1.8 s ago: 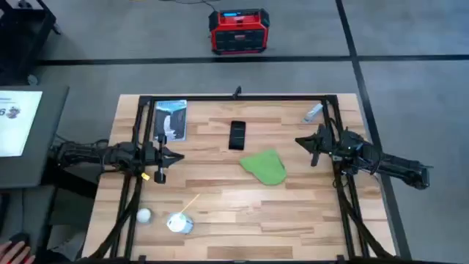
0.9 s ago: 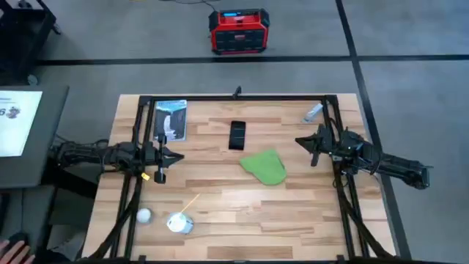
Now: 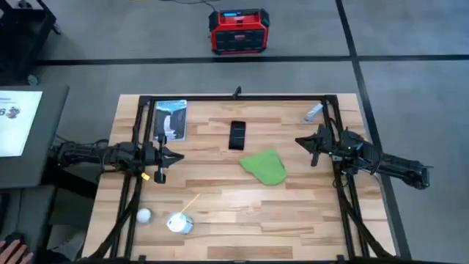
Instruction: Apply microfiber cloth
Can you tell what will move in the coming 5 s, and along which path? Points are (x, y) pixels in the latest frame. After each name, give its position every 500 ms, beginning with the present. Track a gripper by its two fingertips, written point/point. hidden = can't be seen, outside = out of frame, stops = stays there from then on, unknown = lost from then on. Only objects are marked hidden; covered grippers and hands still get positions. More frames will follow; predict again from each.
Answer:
left gripper: (184, 156)/(184, 158) (184, 156)/(184, 158) (184, 156)/(184, 158) (184, 156)/(184, 158) (184, 156)/(184, 158) (185, 155)/(185, 156) (189, 148)/(189, 149) (193, 141)/(193, 143) (198, 135)/(198, 137) (207, 133)/(207, 135) (217, 132)/(217, 133)

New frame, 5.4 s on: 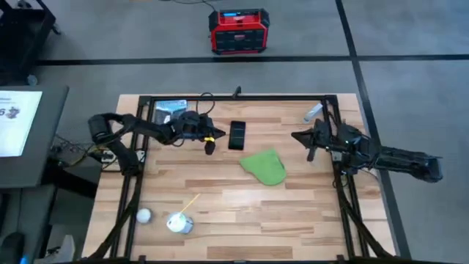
right gripper: (291, 133)/(291, 135) (264, 133)/(264, 135) (256, 135)/(256, 136) (247, 135)/(247, 137) (246, 134)/(246, 136) (245, 135)/(245, 136) (243, 135)/(243, 137) (242, 136)/(242, 137) stops

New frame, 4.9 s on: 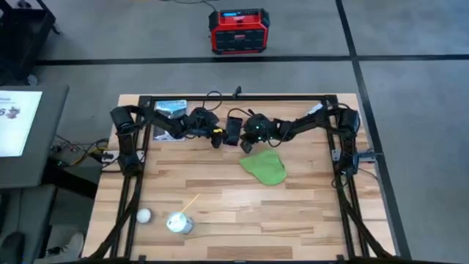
left gripper: (224, 131)/(226, 135) (222, 128)/(224, 133) (219, 128)/(222, 132) (217, 127)/(220, 132) (214, 126)/(218, 131) (216, 130)/(220, 135) (220, 131)/(223, 135) (219, 131)/(222, 135) (220, 132)/(222, 136) (220, 128)/(223, 134) (213, 124)/(219, 133)

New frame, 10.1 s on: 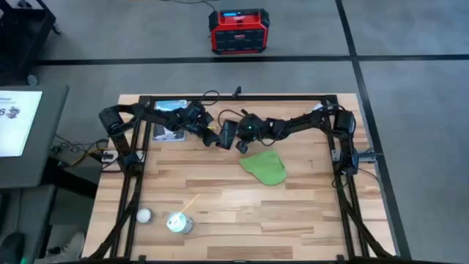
black smartphone: (227, 135) (224, 135) (222, 134) (220, 129) (218, 123) (197, 127) (188, 137) (188, 142) (188, 144) stops
left gripper: (215, 130)/(221, 139) (216, 131)/(220, 138) (218, 132)/(220, 137) (216, 129)/(218, 133) (214, 125)/(216, 128) (197, 130)/(197, 133) (189, 140)/(189, 142) (189, 144)/(189, 147) (189, 147)/(189, 149) stops
right gripper: (235, 134)/(235, 136) (231, 135)/(231, 137) (228, 136)/(228, 138) (236, 133)/(236, 135) (245, 130)/(245, 132) (266, 135)/(265, 137) (269, 157)/(268, 160) (250, 182)/(249, 184) (222, 206)/(222, 208) (195, 230)/(195, 232) (182, 234)/(182, 236)

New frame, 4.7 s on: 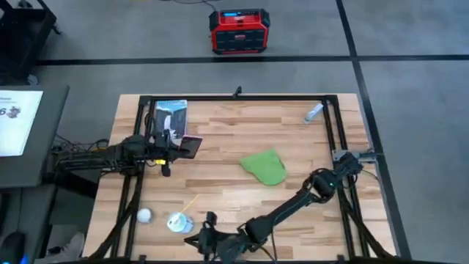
black smartphone: (189, 147) (189, 147) (189, 147) (190, 147) (190, 147) (190, 148) (183, 147) (180, 145) stops
spray can with yellow straw: (180, 223) (180, 220) (180, 216) (180, 214) (181, 212) stops
left gripper: (190, 150)/(190, 153) (190, 150)/(190, 153) (190, 150)/(190, 152) (190, 150)/(190, 152) (190, 150)/(190, 152) (189, 151)/(189, 153) (183, 150)/(183, 152) (180, 148)/(180, 150) stops
right gripper: (184, 239)/(184, 241) (181, 231)/(181, 233) (186, 218)/(185, 219) (186, 221)/(185, 223) (183, 221)/(183, 223) (189, 216)/(188, 218) (199, 212)/(199, 214) (198, 198)/(198, 200) (192, 182)/(192, 185) (194, 185)/(194, 187) (183, 185)/(183, 187)

